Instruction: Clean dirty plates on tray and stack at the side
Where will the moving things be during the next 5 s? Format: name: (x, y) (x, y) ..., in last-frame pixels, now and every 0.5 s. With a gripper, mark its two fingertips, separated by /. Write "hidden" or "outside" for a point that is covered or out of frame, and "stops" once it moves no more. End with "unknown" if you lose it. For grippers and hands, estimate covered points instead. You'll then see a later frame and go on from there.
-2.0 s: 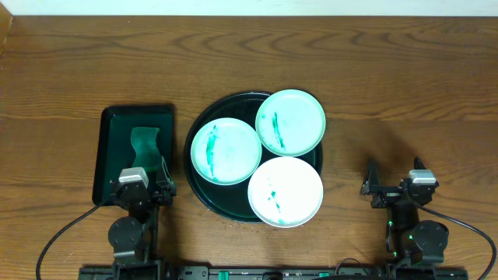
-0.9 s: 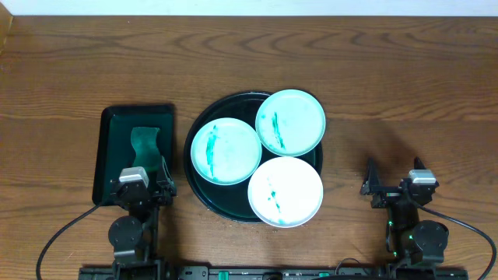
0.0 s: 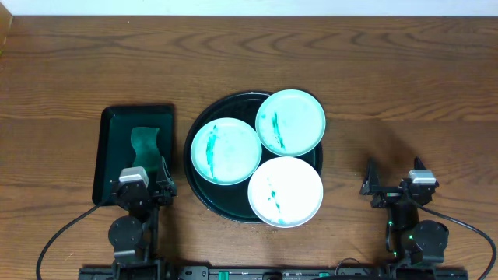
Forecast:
robot's left gripper: (131, 162)/(161, 158) (131, 162)/(161, 158) (131, 162)/(161, 158) (132, 162)/(162, 158) (142, 157)/(172, 157) (140, 127)/(171, 128) (143, 113)/(173, 114) (139, 115)/(168, 114) (105, 127)/(136, 118) (108, 138)/(138, 129) (111, 138)/(140, 130)
robot's right gripper: (371, 158)/(414, 159) (371, 158)/(414, 159) (371, 158)/(414, 159) (371, 157)/(414, 158) (369, 153)/(414, 149) (369, 123)/(413, 119) (347, 99)/(381, 101) (288, 109)/(315, 112) (256, 132)/(265, 132) (253, 151)/(261, 150) (253, 150)/(263, 150)

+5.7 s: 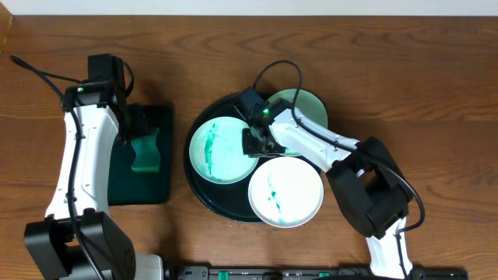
green sponge: (146, 149) (146, 149) (145, 149) (143, 150) (142, 143) (140, 135) (140, 135) (140, 135) (157, 139) (179, 143) (201, 148)
robot's left gripper: (111, 138)/(140, 129) (120, 148)/(146, 142) (140, 144)/(155, 142) (145, 148)/(147, 147) (139, 133)/(142, 132) (138, 129)/(140, 129) (138, 129)/(140, 129) (138, 129)/(140, 129) (138, 129)/(140, 128) (177, 123)/(179, 123) (209, 145)/(211, 145)

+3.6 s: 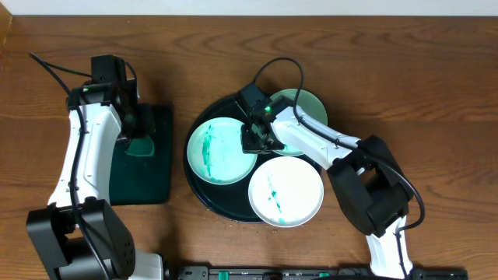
green sponge: (140, 135) (162, 139) (184, 144) (205, 149) (209, 147) (202, 142) (220, 146) (223, 146) (225, 145) (213, 144) (207, 140)
robot's left gripper: (138, 129)/(140, 129) (139, 129)/(141, 128) (190, 127)/(192, 127) (209, 145)/(211, 145) (214, 144)/(215, 144) (201, 139)/(203, 139) (228, 142)/(230, 142) (198, 141)/(200, 141) (231, 142)/(233, 142) (200, 130)/(202, 130) (215, 139)/(217, 139)

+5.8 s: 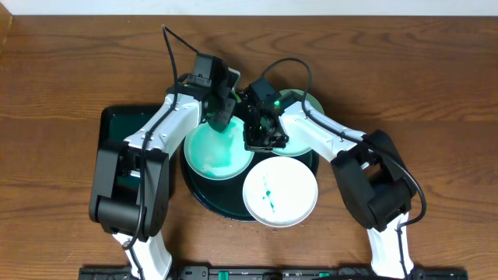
green sponge: (223, 114) (221, 125) (202, 138) (208, 147) (218, 152) (214, 153) (207, 155) (207, 155) (223, 142) (201, 110) (163, 113)
mint green plate: (219, 146) (220, 154) (220, 156) (221, 159) (221, 160) (221, 159) (220, 158) (220, 156) (223, 151) stops
mint green plate: (289, 123) (287, 119) (285, 116) (282, 114) (282, 114) (282, 114) (282, 114) (285, 116) (293, 123) stops
white plate: (280, 192) (286, 188) (289, 186) (293, 182) (294, 181) (294, 181) (293, 183) (290, 186) (287, 192) stops
robot's left gripper: (224, 106)/(225, 107) (222, 120)/(223, 121) (191, 134)/(193, 134) (204, 146)/(206, 145) (229, 152)/(231, 152) (213, 149)/(215, 149) (195, 161)/(197, 160) (208, 155)/(210, 155) (229, 138)/(231, 137) (200, 104)/(202, 103) (162, 105)/(164, 104)

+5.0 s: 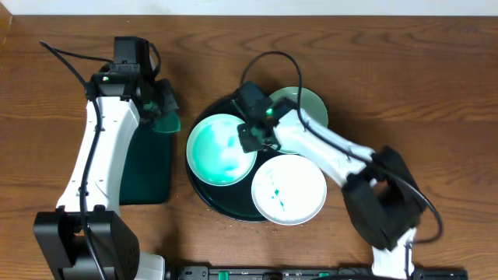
mint green plate: (222, 149) (237, 129) (251, 109) (226, 121) (275, 125) (324, 130) (373, 134) stops
mint green plate: (293, 121) (293, 121) (293, 121) (293, 121) (293, 121) (293, 121) (293, 121) (293, 121) (293, 121) (288, 118) (254, 130)
robot's right gripper: (254, 139)/(254, 139) (258, 117)/(258, 117) (270, 102)/(270, 102) (249, 120)/(249, 120) (307, 90)/(307, 90) (414, 118)/(414, 118) (401, 150)/(406, 153) (373, 115)/(388, 120) (313, 115)/(328, 114) (321, 110)/(321, 110) (280, 120)/(280, 120)

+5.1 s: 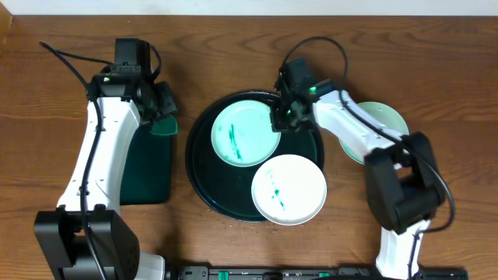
green sponge: (162, 115) (198, 122) (223, 131) (241, 138) (232, 130) (239, 133) (236, 134) (232, 135) (239, 134) (223, 126) (203, 128)
robot's left gripper: (159, 108)/(161, 107) (202, 113)/(204, 113) (226, 138)/(227, 138) (249, 133)/(251, 133) (220, 126)/(222, 126) (241, 141)/(243, 141) (232, 124)/(234, 124) (229, 135)/(230, 135) (252, 127)/(254, 128) (211, 127)/(213, 127) (187, 112)/(189, 112)

